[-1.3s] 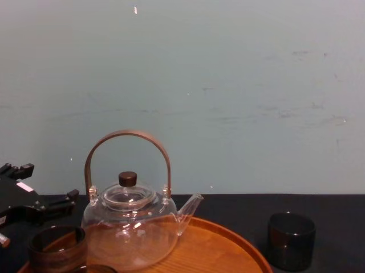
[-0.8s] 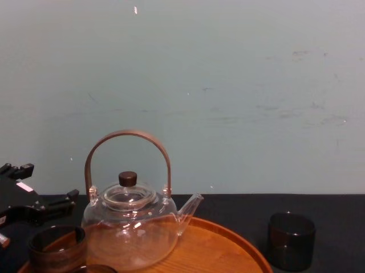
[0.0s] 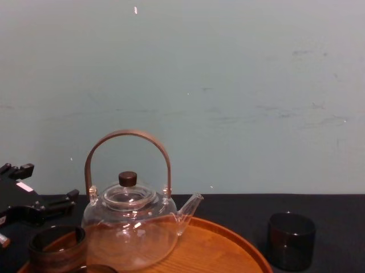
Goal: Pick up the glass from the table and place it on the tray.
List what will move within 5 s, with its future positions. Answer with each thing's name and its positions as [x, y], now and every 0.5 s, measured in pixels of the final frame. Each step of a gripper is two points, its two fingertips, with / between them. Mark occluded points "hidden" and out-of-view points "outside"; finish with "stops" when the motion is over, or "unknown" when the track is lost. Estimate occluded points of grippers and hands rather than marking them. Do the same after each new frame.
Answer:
dark tinted glass: hidden hidden [332, 257] [290, 255] [249, 253] [208, 251] [207, 257] [206, 263] [205, 269] stops
right gripper: outside outside [322, 266]/[338, 230] [278, 266]/[295, 228] [235, 265]/[252, 225] [191, 265]/[209, 223] [191, 268]/[208, 237] [191, 270]/[207, 251] [191, 272]/[205, 264] stops

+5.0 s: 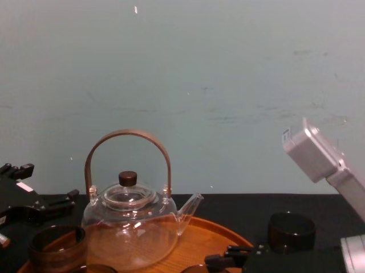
right gripper: [190, 272]/[206, 262] [211, 272]/[226, 260] [261, 270]/[275, 244] [311, 268]/[325, 229] [316, 248]/[339, 219] [310, 243]/[336, 221] [301, 243]/[329, 224] [289, 244]/[318, 226] [281, 244]/[310, 225] [275, 244]/[303, 224] [270, 241]/[298, 221]

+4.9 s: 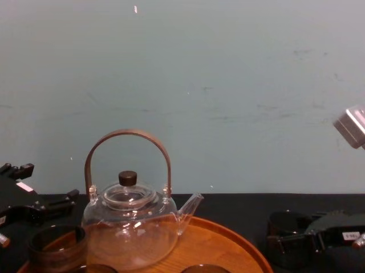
dark tinted glass: [290, 240] [293, 230] [295, 221] [285, 194] [263, 181] [232, 198] [218, 215] [214, 231] [215, 243] [216, 246] [214, 248]
right gripper: [269, 243]/[298, 222] [273, 233]/[300, 214] [276, 223]/[303, 205] [268, 197]/[293, 177] [246, 185]/[269, 162] [214, 203]/[236, 177] [200, 221]/[222, 194] [198, 237]/[218, 210] [197, 250]/[218, 222] [199, 254]/[220, 225] [199, 254]/[221, 224]

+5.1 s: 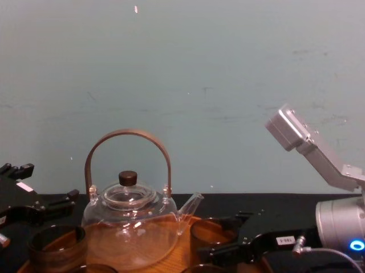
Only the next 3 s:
right gripper: [199, 254]/[221, 223] [214, 253]/[236, 221] [236, 246]/[257, 215] [281, 217]/[306, 190] [324, 200]/[347, 175] [348, 204]/[364, 181] [348, 211]/[364, 188]

